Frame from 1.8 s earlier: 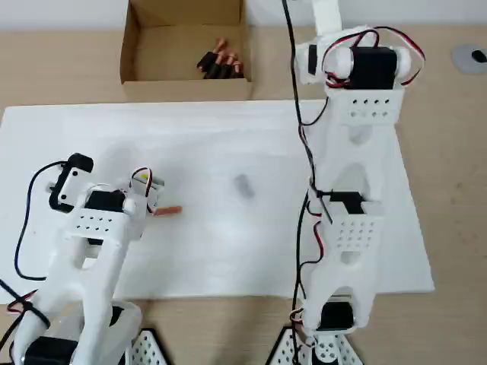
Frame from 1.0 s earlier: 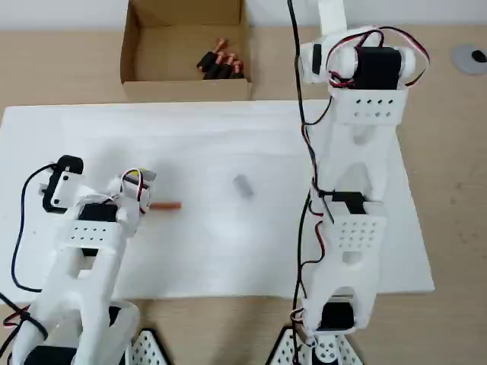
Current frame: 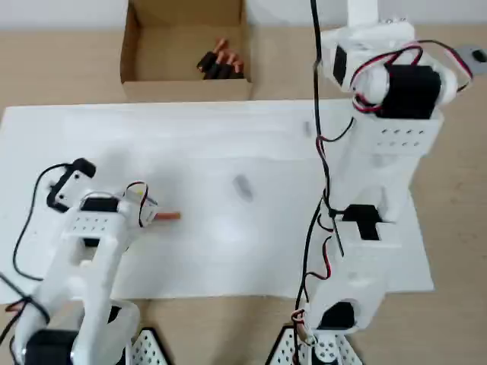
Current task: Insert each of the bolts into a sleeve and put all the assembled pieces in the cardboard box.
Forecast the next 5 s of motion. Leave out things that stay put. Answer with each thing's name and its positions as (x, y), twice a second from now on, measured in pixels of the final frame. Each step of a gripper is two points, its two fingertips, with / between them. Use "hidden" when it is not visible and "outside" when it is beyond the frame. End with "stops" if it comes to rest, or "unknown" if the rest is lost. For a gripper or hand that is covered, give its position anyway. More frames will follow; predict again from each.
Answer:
copper bolt: (160, 217) (146, 199) (133, 181) (116, 158) (90, 156) (75, 202) (75, 219) (75, 219) (74, 219) (68, 219) (63, 220)
left gripper: (143, 221)/(148, 212) (133, 198)/(141, 193) (122, 176)/(135, 174) (108, 152)/(125, 152) (79, 160)/(101, 156) (65, 203)/(87, 197) (65, 217)/(88, 213) (65, 217)/(88, 213) (63, 218)/(86, 213) (57, 218)/(81, 212) (51, 218)/(75, 212)
right gripper: (355, 114)/(376, 111) (361, 134)/(383, 132) (368, 155)/(390, 153) (349, 172)/(372, 170) (266, 178)/(288, 167) (243, 184)/(262, 168) (234, 190)/(252, 174) (242, 188)/(258, 172) (239, 183)/(256, 166) (222, 193)/(239, 176) (206, 203)/(222, 186)

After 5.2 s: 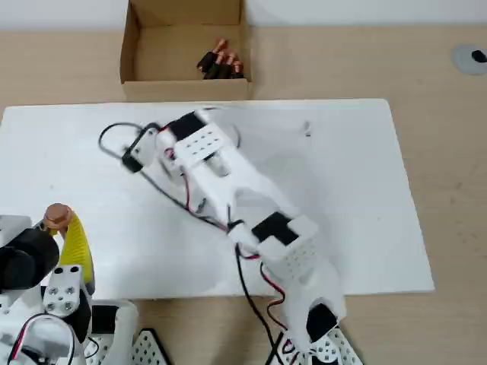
copper bolt: (61, 220) (61, 220) (65, 218) (72, 215) (70, 222) (68, 227) (73, 226) (76, 224) (76, 224) (76, 224) (73, 230)
left gripper: (49, 218)/(73, 211) (49, 218)/(73, 212) (53, 216)/(77, 211) (59, 214)/(82, 209) (57, 221)/(80, 216) (56, 226)/(78, 220) (60, 224)/(82, 219) (63, 224)/(86, 220) (64, 224)/(86, 220) (64, 224)/(86, 220) (61, 229)/(84, 224)
right gripper: (199, 208)/(215, 189) (228, 173)/(247, 157) (225, 164)/(244, 149) (219, 155)/(245, 140) (221, 149)/(244, 135) (211, 163)/(228, 147) (200, 170)/(214, 153) (208, 158)/(222, 144) (225, 154)/(237, 143) (233, 144)/(246, 135) (239, 132)/(253, 123)

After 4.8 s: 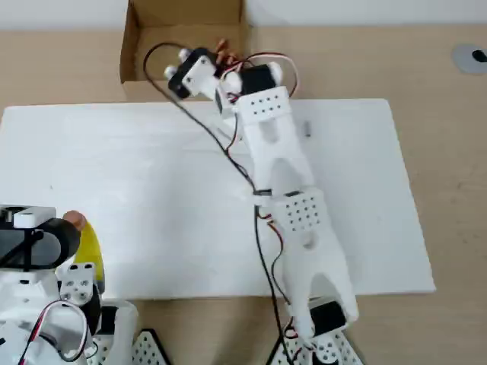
copper bolt: (76, 224) (69, 239) (71, 245) (64, 229) (57, 196) (83, 172) (135, 180) (152, 188) (158, 185) stops
black sleeve: hidden hidden hidden hidden (202, 187) (192, 196) (183, 205) (178, 211) stops
left gripper: (64, 224)/(86, 220) (56, 238)/(80, 231) (57, 244)/(81, 237) (49, 228)/(74, 219) (40, 194)/(66, 183) (64, 168)/(93, 159) (113, 173)/(144, 169) (131, 179)/(161, 177) (138, 175)/(167, 174) (138, 172)/(166, 171) (138, 170)/(166, 168)
right gripper: (237, 137)/(250, 128) (243, 124)/(257, 115) (277, 133)/(294, 126) (226, 182)/(243, 170) (194, 197)/(211, 181) (182, 201)/(200, 184) (173, 210)/(191, 193) (169, 216)/(186, 199) stops

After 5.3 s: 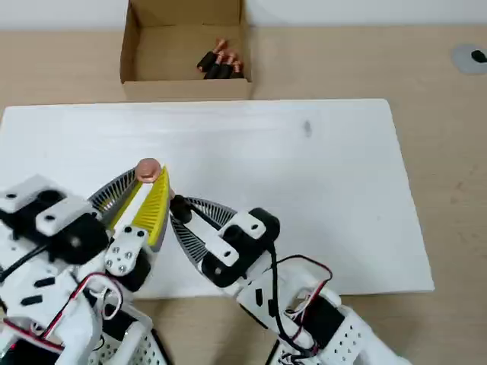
copper bolt: (157, 180) (167, 180) (169, 183) (166, 176) (165, 172) (168, 174) (175, 181) (183, 193) (191, 202) (213, 128) (235, 55)
black sleeve: (180, 209) (186, 205) (189, 202) (188, 202) (188, 202) (189, 201) (190, 202) (190, 203) (192, 203) (213, 135) (234, 67)
left gripper: (138, 168)/(165, 166) (149, 167)/(176, 166) (152, 170)/(178, 170) (149, 164)/(174, 163) (146, 160)/(172, 157) (149, 162)/(176, 159) (152, 167)/(180, 166) (153, 174)/(182, 176) (146, 184)/(177, 190) (113, 196)/(139, 199) (90, 203)/(112, 202)
right gripper: (171, 214)/(188, 198) (177, 211)/(193, 193) (180, 208)/(196, 191) (179, 207)/(196, 190) (178, 207)/(196, 190) (179, 207)/(196, 190) (180, 207)/(196, 190) (181, 208)/(196, 190) (181, 207)/(198, 189) (200, 135)/(222, 124) (216, 56)/(240, 51)

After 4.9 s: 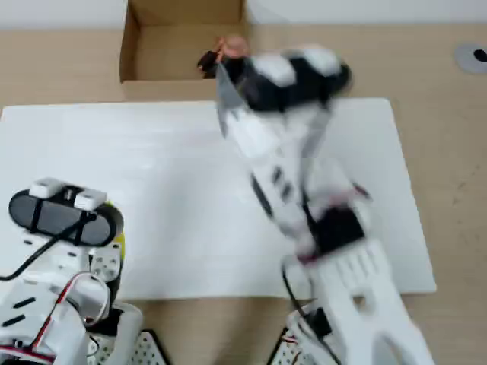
copper bolt: (235, 55) hidden hidden hidden (200, 75) stops
left gripper: (88, 204)/(109, 202) (100, 199)/(123, 200) (102, 195)/(124, 196) (102, 195)/(124, 196) (103, 195)/(125, 196) (103, 194)/(125, 195) (85, 211)/(107, 211) (72, 220)/(94, 220) (70, 221)/(92, 221) (78, 227)/(96, 228) (87, 234)/(103, 235)
right gripper: (219, 65)/(245, 59) (202, 21)/(219, 18) (199, 44)/(214, 40) (203, 71)/(217, 66) (205, 80)/(227, 71) (217, 87)/(238, 80) (242, 71)/(268, 66) (272, 144)/(300, 139) (289, 186)/(314, 186) (304, 203)/(326, 203) (315, 217)/(334, 217)

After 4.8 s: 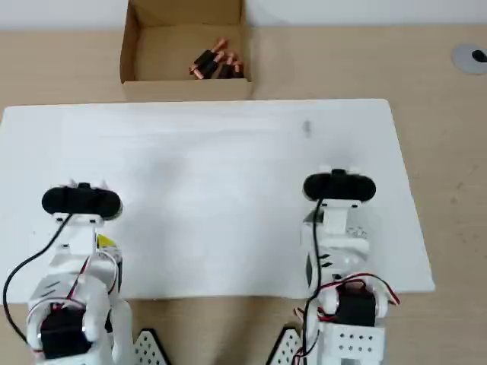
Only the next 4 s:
left gripper: (84, 232)/(100, 233) (93, 236)/(108, 237) stops
right gripper: (314, 213)/(333, 213) (317, 223)/(335, 224) stops

